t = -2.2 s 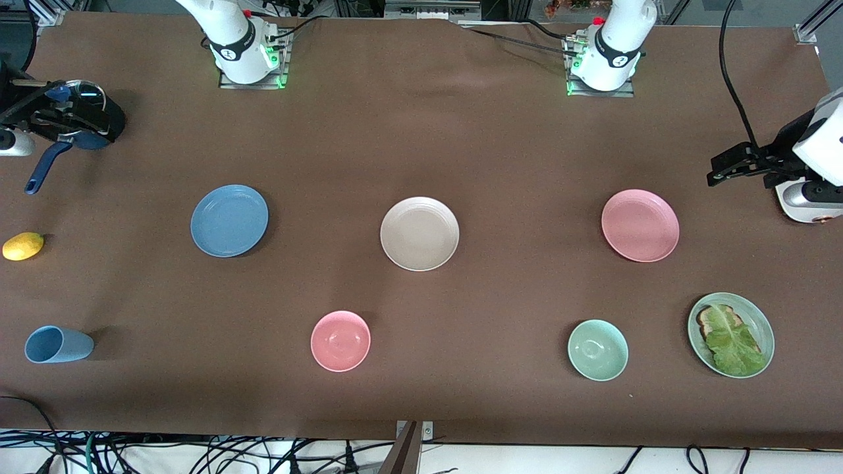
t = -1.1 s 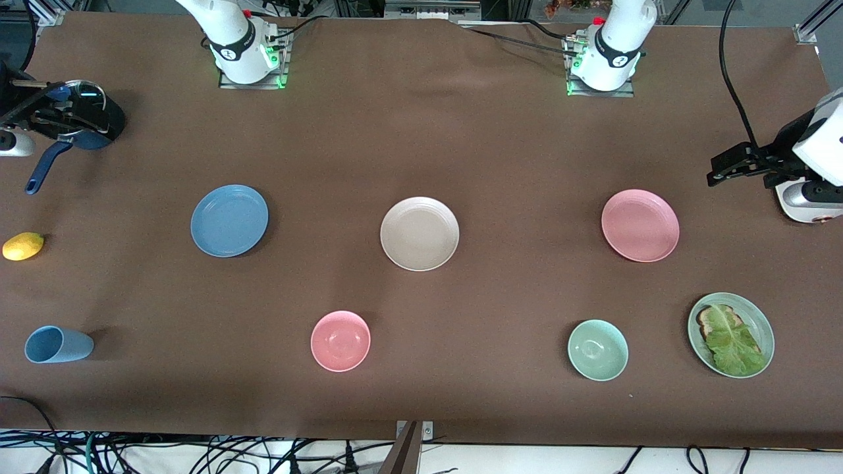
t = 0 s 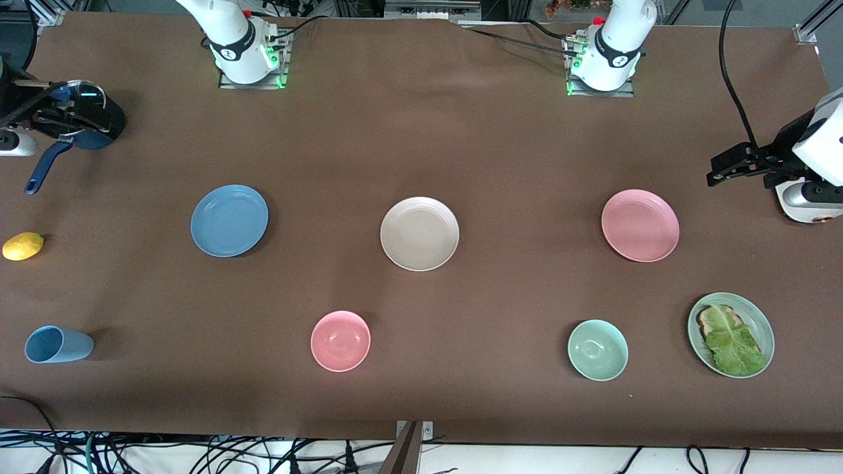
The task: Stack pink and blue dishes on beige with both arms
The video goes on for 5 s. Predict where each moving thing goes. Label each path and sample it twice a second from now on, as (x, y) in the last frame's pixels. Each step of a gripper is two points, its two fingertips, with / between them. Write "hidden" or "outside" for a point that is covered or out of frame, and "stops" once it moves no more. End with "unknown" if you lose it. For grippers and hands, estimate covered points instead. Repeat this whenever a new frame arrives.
robot's left gripper: (710, 180)/(762, 182) (708, 180)/(760, 182) (710, 191)/(757, 190) (709, 219)/(750, 216) (725, 233)/(762, 234) (705, 241)/(738, 244) (689, 238)/(719, 243) (683, 233)/(708, 238) (672, 234)/(697, 238) (665, 230)/(689, 237) (668, 221)/(692, 228)

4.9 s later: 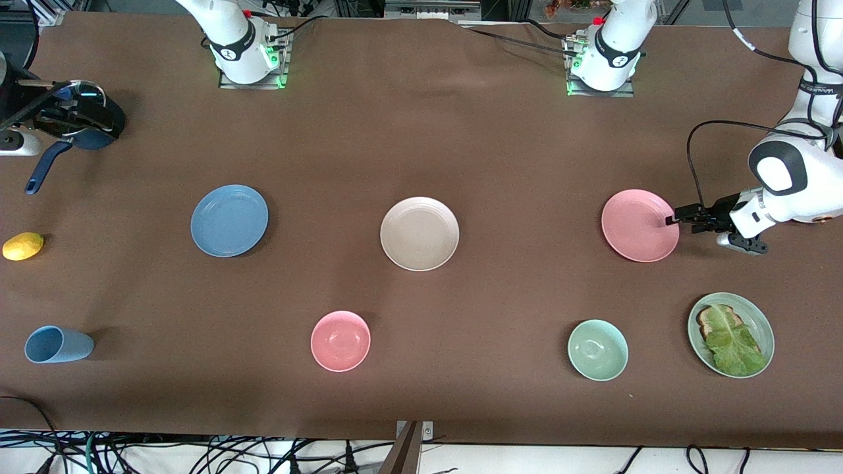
pink plate: (640, 225) (640, 225) (640, 225) (639, 225) (633, 227) (614, 232) (594, 236) (549, 233) (501, 228) (461, 226) (443, 228)
robot's left gripper: (668, 222)/(692, 229) (664, 224)/(686, 230) (661, 225)/(681, 230) (668, 228)/(671, 229) (670, 229)/(672, 230) (683, 235)/(685, 236) (652, 240)/(653, 240) (586, 235)/(588, 236) (538, 228)/(540, 228) (498, 223)/(499, 223) (464, 220)/(466, 220)

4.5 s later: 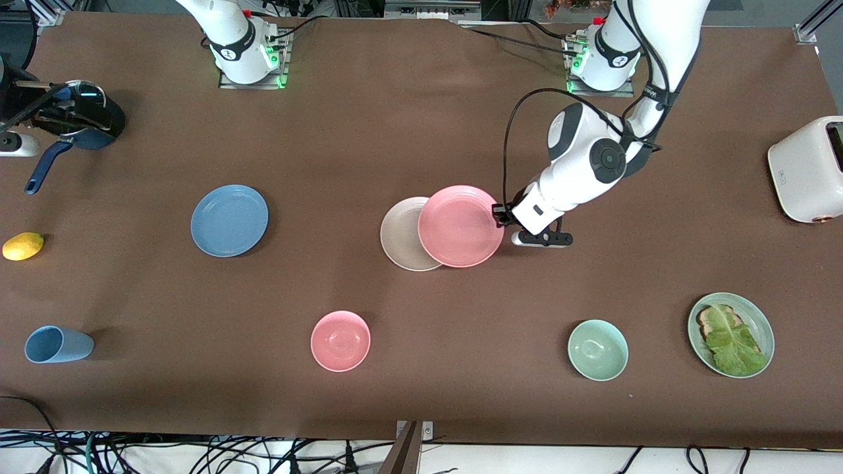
pink plate: (461, 226) (443, 228) (425, 229) stops
robot's left gripper: (497, 223)/(499, 223) (464, 220)/(466, 220) (455, 222)/(457, 222) (454, 225)/(465, 224) (467, 234)/(494, 235) (535, 242)/(565, 247) (607, 242)/(639, 251) (681, 228)/(715, 238) (699, 204)/(738, 209) (708, 175)/(756, 177) (705, 166)/(755, 169)
robot's right gripper: (62, 131)/(113, 132) (62, 131)/(113, 132) (62, 131)/(113, 132) (62, 131)/(113, 132) (62, 131)/(113, 132) (64, 131)/(115, 132) (107, 166)/(151, 168) (139, 194)/(175, 198) (160, 212)/(191, 217) (168, 219)/(194, 222) (182, 224)/(204, 224)

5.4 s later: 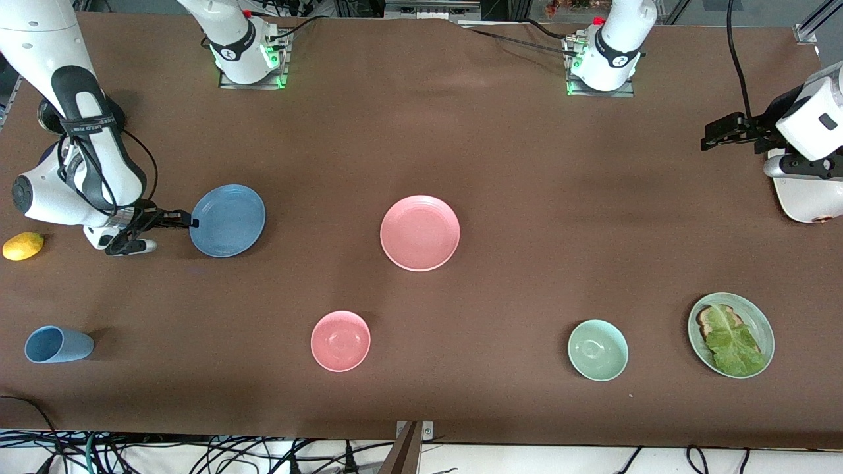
blue plate: (228, 221) (227, 224) (271, 229) (317, 233) (361, 237) (405, 238) (415, 236) stops
robot's left gripper: (704, 145)/(753, 148) (694, 152)/(742, 155) (686, 172)/(734, 175) (683, 171)/(731, 175) (681, 164)/(729, 169) stops
robot's right gripper: (188, 225)/(197, 223) (192, 224)/(193, 224) (199, 228)/(200, 228) (264, 224)/(265, 224) (344, 224)/(345, 224) (369, 229)/(370, 230) (378, 229)/(379, 229) (377, 226)/(386, 227) (336, 235)/(368, 235) (253, 211)/(292, 213) (157, 166)/(204, 166)

